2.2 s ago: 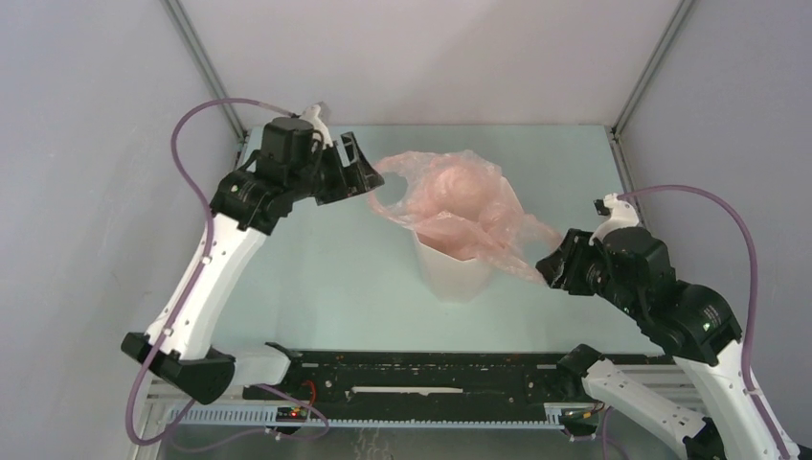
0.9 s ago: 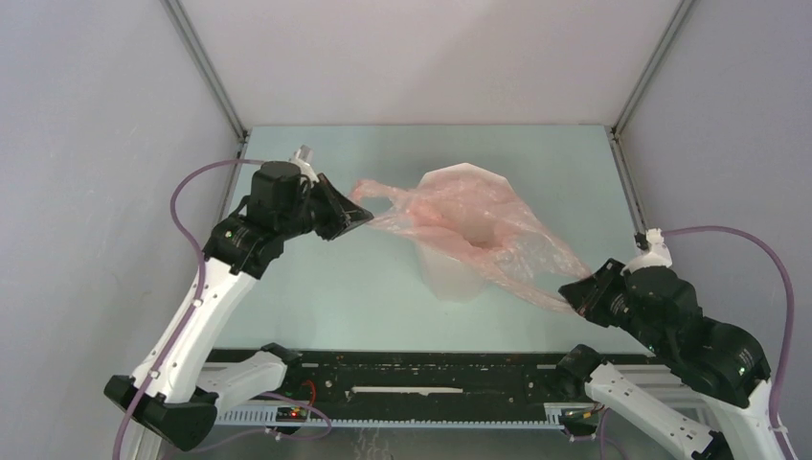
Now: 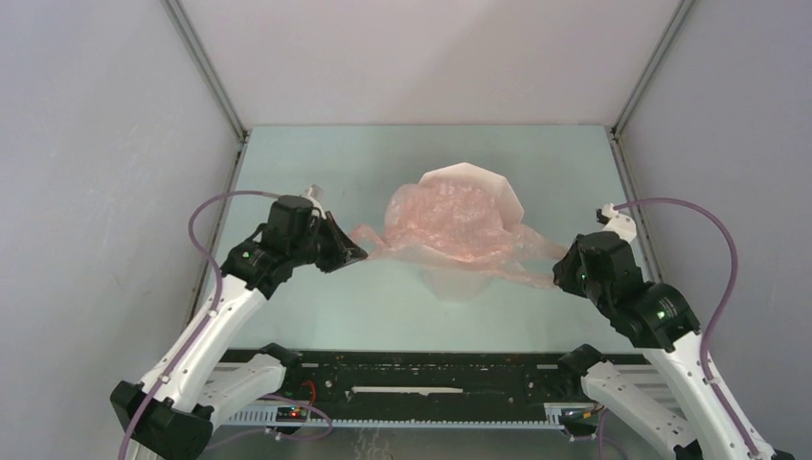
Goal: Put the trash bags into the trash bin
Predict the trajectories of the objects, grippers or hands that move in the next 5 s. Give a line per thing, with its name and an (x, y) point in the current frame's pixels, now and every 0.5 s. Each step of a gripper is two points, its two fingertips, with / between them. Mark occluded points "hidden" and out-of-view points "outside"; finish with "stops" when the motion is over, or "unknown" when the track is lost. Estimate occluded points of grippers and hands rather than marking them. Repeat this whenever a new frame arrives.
pink plastic trash bag: (454, 231) (453, 230) (453, 231) (456, 230) (457, 228) (458, 222) (454, 212) (454, 205) stops
robot's left gripper: (364, 253)/(364, 253) (352, 246)/(375, 240) (293, 226)/(331, 224) (363, 216)/(394, 246) (382, 211)/(405, 234) (382, 204)/(388, 210) (396, 169)/(398, 170) (405, 166)/(406, 166) stops
robot's right gripper: (557, 267)/(563, 269) (526, 257)/(553, 261) (530, 270)/(562, 258) (520, 244)/(539, 236) (524, 237)/(554, 227) (522, 215)/(530, 212) (523, 192)/(523, 192) (526, 183)/(526, 183) (511, 184)/(524, 183) (491, 183)/(523, 170) (483, 177)/(513, 158)

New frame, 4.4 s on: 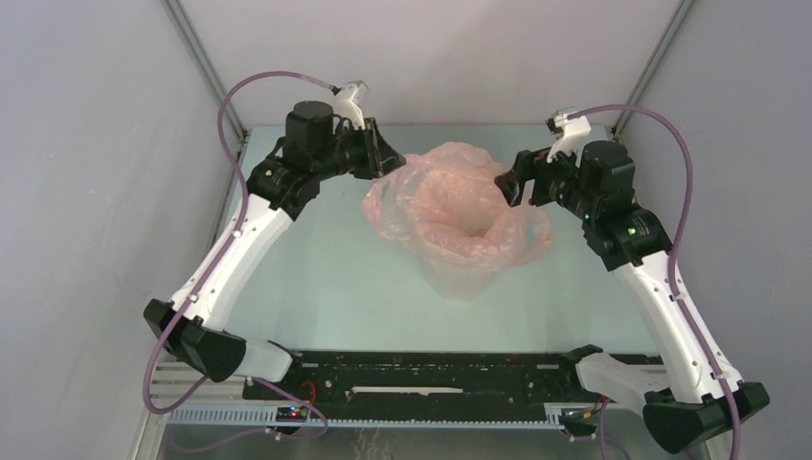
pink plastic trash bag: (457, 207) (460, 205) (462, 203) (464, 201) (465, 204) (465, 214) (464, 217) (463, 216) (463, 216) (463, 216) (462, 227)
robot's left gripper: (400, 160)/(405, 160) (406, 162)/(407, 162) (411, 153)/(412, 153) (413, 147)/(413, 147) (419, 164)/(419, 164) (410, 187)/(410, 187) (374, 185)/(402, 180) (337, 202)/(369, 191) (369, 242)/(378, 214) (389, 226)/(389, 225) (380, 257)/(380, 257)
robot's right gripper: (496, 179)/(528, 169) (480, 179)/(514, 158) (480, 160)/(514, 140) (495, 153)/(504, 150) (496, 165)/(509, 163) (499, 184)/(528, 183) (526, 208)/(563, 210) (537, 241)/(575, 250) (518, 260)/(540, 279) (522, 267)/(524, 270) (527, 287)/(527, 287)

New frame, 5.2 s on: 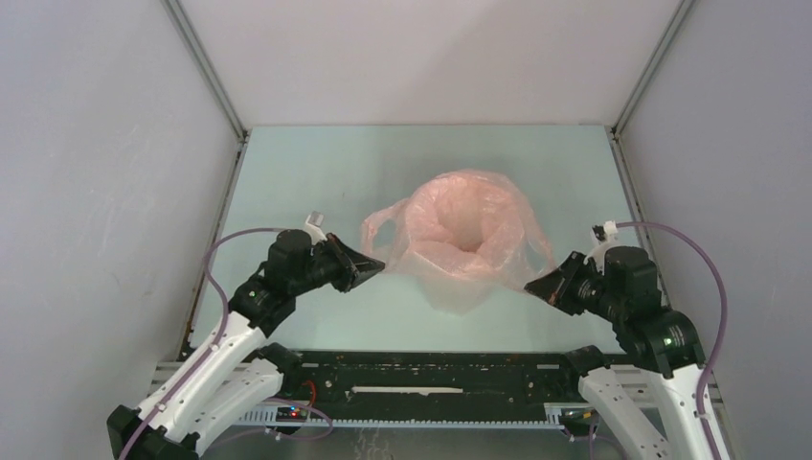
robot's left gripper: (383, 264)/(383, 264) (390, 264)/(392, 262) (356, 257)/(381, 244) (366, 235)/(385, 221) (379, 229)/(386, 223) (383, 230)/(387, 227) (387, 227)/(389, 226) (390, 224)/(390, 224) (390, 226)/(390, 226) (389, 244)/(389, 244) (394, 265)/(394, 265)
robot's right gripper: (528, 286)/(528, 286) (519, 275)/(536, 280) (535, 250)/(567, 247) (523, 201)/(543, 199) (521, 191)/(530, 191) (527, 206)/(553, 205) (518, 207)/(543, 204) (527, 197)/(527, 197) (511, 231)/(512, 231) (510, 237)/(531, 238) (516, 263)/(545, 266)

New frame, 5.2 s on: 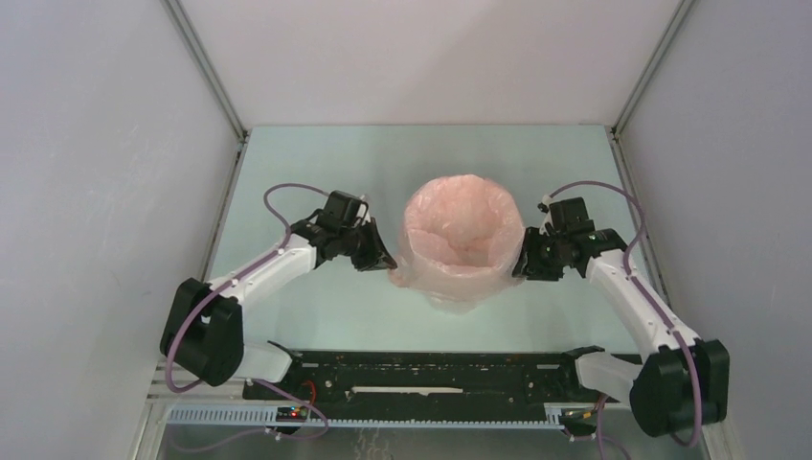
robot's left gripper: (395, 266)/(395, 266) (396, 277)/(396, 277) (398, 280)/(398, 280) (401, 278)/(401, 278) (398, 280)/(398, 280) (398, 277)/(398, 277) (399, 277)/(399, 277) (399, 276)/(399, 276) (386, 277)/(393, 275) (343, 264)/(370, 258) (323, 263)/(352, 252)
robot's right gripper: (514, 273)/(527, 276) (505, 263)/(512, 264) (529, 193)/(561, 197) (454, 242)/(475, 234) (438, 262)/(456, 255) (441, 261)/(466, 253) (435, 255)/(464, 247) (432, 254)/(463, 244) (438, 209)/(475, 199) (556, 238)/(599, 238) (507, 291)/(538, 300)

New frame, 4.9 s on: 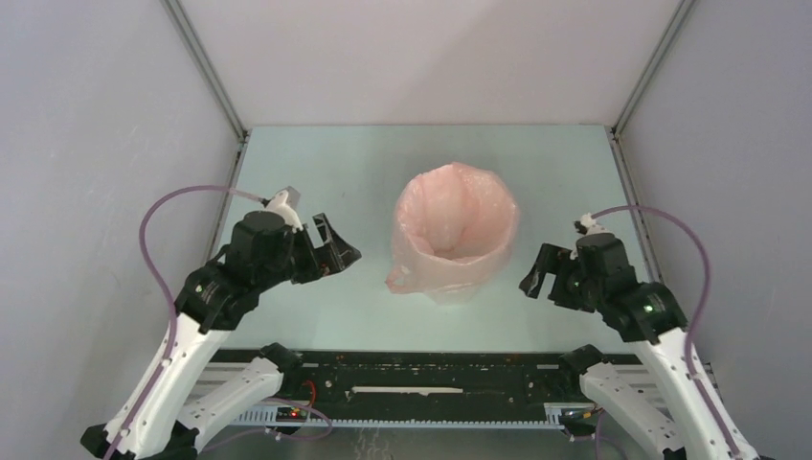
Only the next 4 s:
pink plastic trash bag: (453, 230) (453, 230) (410, 204) (348, 167) (289, 133) stops
white trash bin: (454, 233) (454, 233) (411, 209) (349, 174) (290, 144) stops
robot's left gripper: (328, 262)/(358, 252) (295, 265)/(321, 251) (274, 261)/(301, 246) (272, 259)/(299, 244) (256, 251)/(289, 242) (266, 244)/(300, 235) (277, 188)/(313, 179) (211, 143)/(247, 131) (217, 153)/(244, 139)
robot's right gripper: (523, 284)/(559, 293) (482, 289)/(506, 290) (447, 283)/(468, 267) (382, 247)/(404, 234) (304, 199)/(329, 193) (361, 231)/(388, 229) (521, 244)/(555, 244) (674, 238)/(699, 234) (641, 217)/(672, 212)

